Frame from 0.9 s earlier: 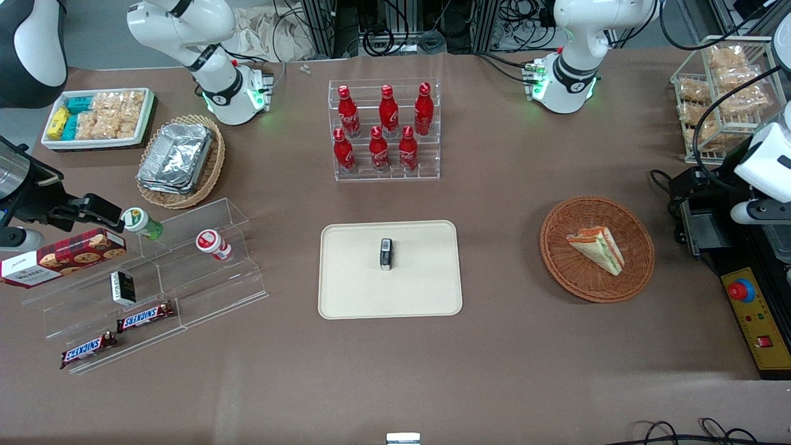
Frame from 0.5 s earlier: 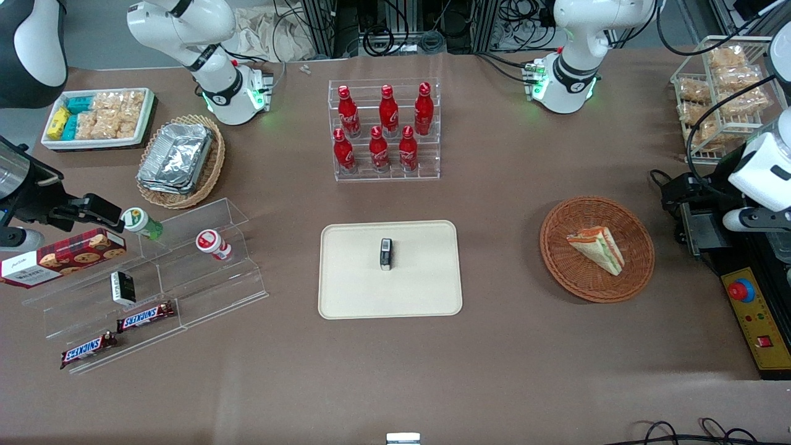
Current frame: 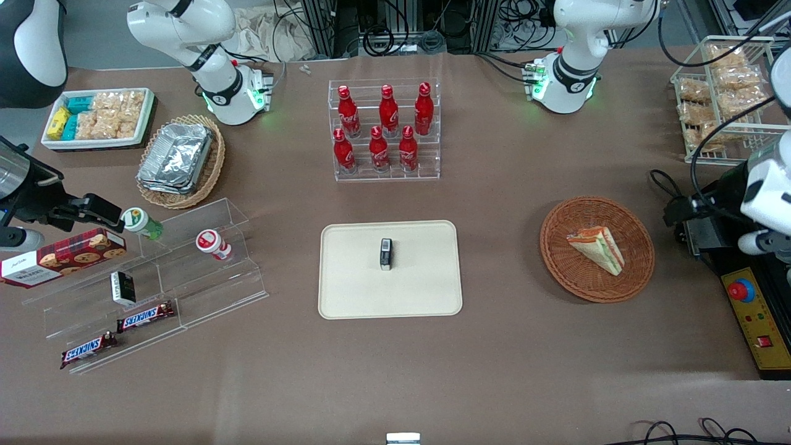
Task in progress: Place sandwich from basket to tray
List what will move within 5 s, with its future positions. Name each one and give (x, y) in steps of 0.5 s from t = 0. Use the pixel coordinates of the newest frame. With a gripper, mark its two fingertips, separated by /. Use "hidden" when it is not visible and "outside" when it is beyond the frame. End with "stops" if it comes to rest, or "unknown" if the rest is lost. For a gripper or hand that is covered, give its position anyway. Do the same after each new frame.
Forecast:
triangular sandwich: (598, 248) (598, 248) (598, 248) (598, 248) (598, 248) (599, 253) (616, 243) (619, 222) hidden hidden hidden
gripper: (667, 224)/(713, 214) (638, 268)/(660, 238) (606, 261)/(622, 231) (594, 251)/(610, 223) (594, 251)/(612, 224) (593, 256)/(604, 239) (610, 249)/(615, 240) (637, 214)/(643, 208) (519, 227)/(527, 225) (449, 263)/(456, 262) (439, 262)/(446, 261)

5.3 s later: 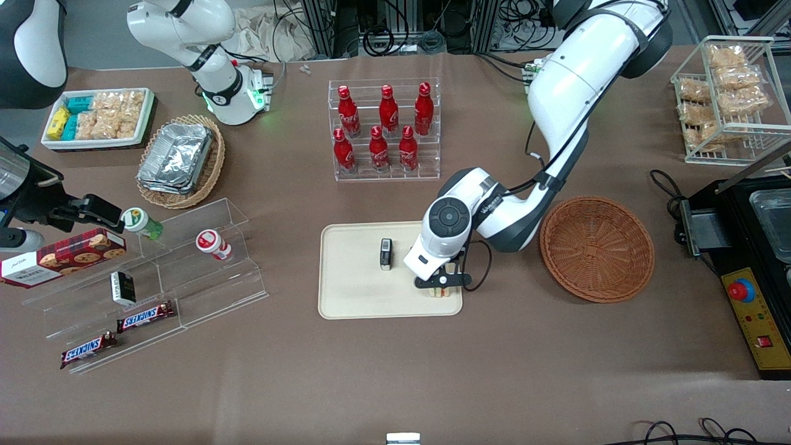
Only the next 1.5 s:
gripper: (432, 260)/(439, 260) (425, 264)/(451, 262) (436, 276)/(473, 269) (538, 242)/(580, 222)

